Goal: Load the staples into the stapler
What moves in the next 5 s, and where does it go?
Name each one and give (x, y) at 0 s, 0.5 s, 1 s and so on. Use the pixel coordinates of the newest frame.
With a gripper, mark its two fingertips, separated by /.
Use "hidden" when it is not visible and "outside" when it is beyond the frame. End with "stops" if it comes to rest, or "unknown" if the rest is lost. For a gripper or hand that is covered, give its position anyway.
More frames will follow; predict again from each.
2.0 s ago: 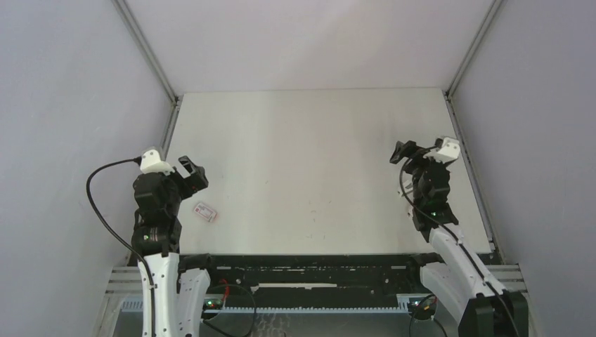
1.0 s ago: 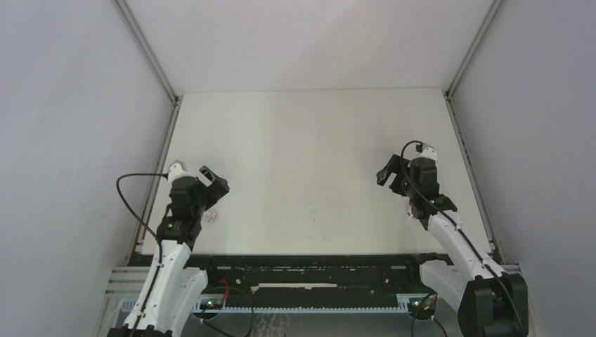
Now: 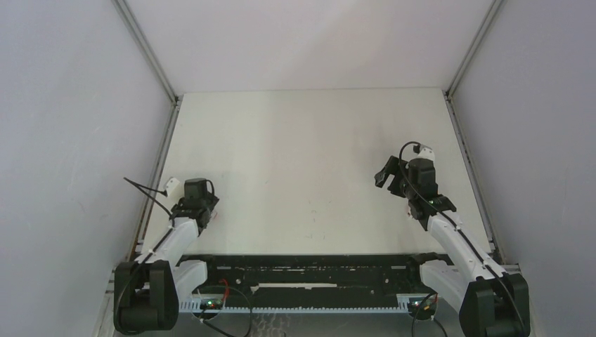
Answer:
red and white staple box: (205, 211) (208, 211) (232, 207) (269, 200) (281, 204) (292, 208) (302, 214) stops
robot's left gripper: (198, 214)/(208, 200) (200, 211)/(208, 202) (215, 203)/(223, 197) (266, 194)/(275, 196) (273, 197)/(288, 204) (286, 201)/(296, 207) (302, 212)/(309, 220) stops
robot's right gripper: (377, 176)/(398, 183) (377, 176)/(398, 184) (378, 175)/(399, 183) (380, 176)/(401, 183) (378, 175)/(400, 181) (348, 183)/(365, 184) (322, 199)/(332, 199) (313, 206)/(318, 206) (313, 207)/(316, 207) (312, 209)/(314, 208) (309, 209)/(310, 209)

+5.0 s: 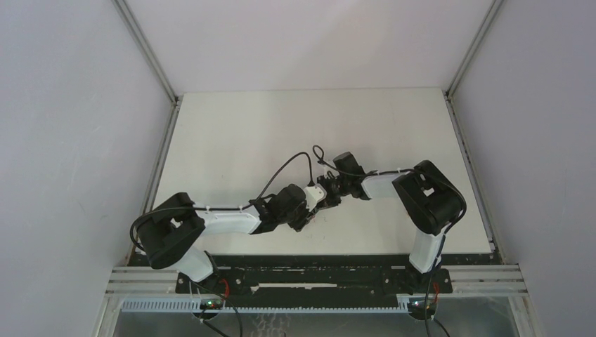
robot's left gripper: (302, 213)/(309, 221) (303, 213)/(309, 221) (298, 206)/(312, 222) (281, 203)/(298, 205) (282, 224)/(291, 221) (289, 223)/(293, 222) (291, 222)/(293, 221) (295, 218)/(297, 217) stops
robot's right gripper: (309, 209)/(310, 209) (313, 206)/(314, 206) (320, 202)/(321, 202) (315, 202)/(322, 201) (311, 207)/(318, 206) stops

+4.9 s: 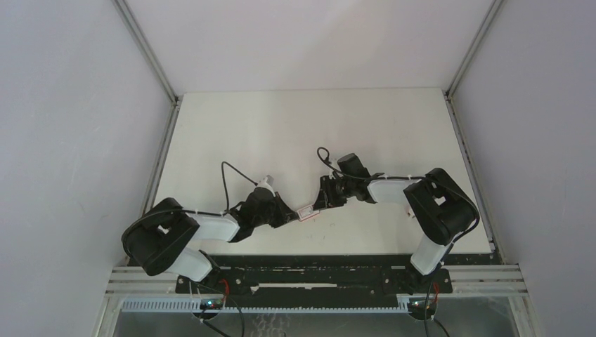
red and white staple box: (307, 212) (307, 211) (307, 211) (306, 211) (306, 212) (305, 212) (305, 212) (304, 211) (301, 215) (300, 220) (302, 223)
robot's right gripper: (314, 207)/(319, 206) (316, 206)/(317, 206) (318, 204)/(318, 204) (316, 200)/(319, 200) (313, 202)/(316, 202) (312, 206)/(313, 206) (311, 206)/(311, 206) (314, 204)/(314, 204) (319, 201)/(321, 201) (315, 205)/(324, 202) (304, 214)/(322, 208)

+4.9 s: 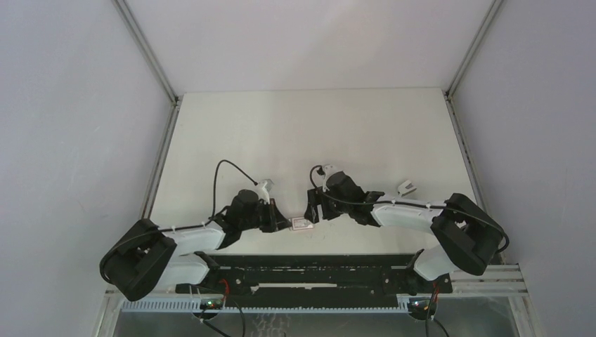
robot's left gripper: (290, 224)/(290, 224) (294, 221)/(294, 221) (295, 220)/(295, 220) (295, 220)/(295, 220) (294, 218)/(294, 218) (291, 217)/(291, 217) (289, 218)/(289, 218) (287, 218)/(287, 218) (285, 219)/(286, 219) (260, 213)/(279, 208) (242, 185)/(265, 182)
robot's right gripper: (305, 216)/(322, 210) (294, 215)/(314, 207) (297, 217)/(318, 209) (298, 217)/(319, 209) (302, 216)/(323, 208) (304, 214)/(325, 207) (305, 213)/(326, 207) (307, 213)/(328, 207) (307, 213)/(328, 207) (313, 201)/(336, 194) (352, 182)/(375, 183)

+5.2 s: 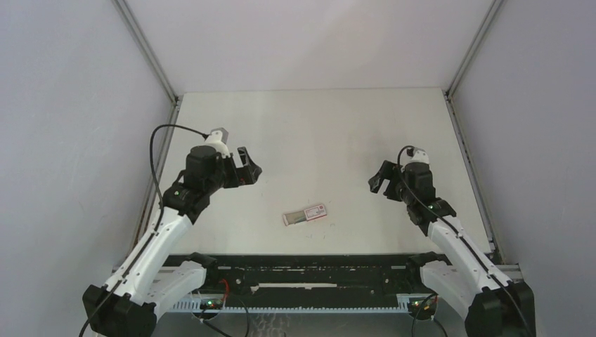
small white stapler: hidden hidden (406, 188) (403, 188) (397, 184) (378, 178) (357, 178) (336, 178) hidden hidden hidden
robot's left gripper: (237, 173)/(260, 170) (234, 176)/(258, 176) (232, 176)/(257, 178) (231, 174)/(256, 176) (234, 174)/(258, 176) (273, 183)/(294, 186) (303, 186)/(321, 189) (318, 186)/(332, 189) (326, 186)/(337, 189) (337, 188)/(345, 191) (341, 189)/(346, 191)
robot's right gripper: (371, 180)/(393, 187) (386, 186)/(406, 196) (396, 181)/(416, 193) (395, 180)/(413, 191) (395, 184)/(400, 187) (366, 174)/(372, 176) (332, 180)/(338, 182) (330, 177)/(336, 180) (331, 180)/(336, 182) (337, 181)/(342, 183) (338, 180)/(344, 183)

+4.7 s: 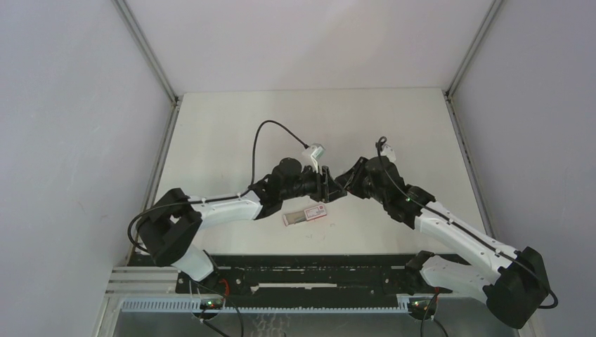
robot's left gripper: (338, 189)/(346, 191) (342, 190)/(346, 192) (335, 188)/(340, 190) (323, 199)/(327, 202) (326, 202)/(330, 208) (326, 203)/(330, 209) (325, 204)/(329, 210) (322, 199)/(334, 215) (330, 190)/(339, 202) (332, 197)/(335, 201) (332, 194)/(334, 196)
robot's right gripper: (337, 180)/(343, 183) (339, 181)/(345, 183) (336, 177)/(355, 182) (357, 177)/(370, 182) (340, 191)/(346, 193) (339, 192)/(342, 193) (337, 193)/(338, 193) (337, 195)/(338, 195) (338, 199)/(338, 199) (338, 199)/(338, 199) (343, 196)/(344, 196)

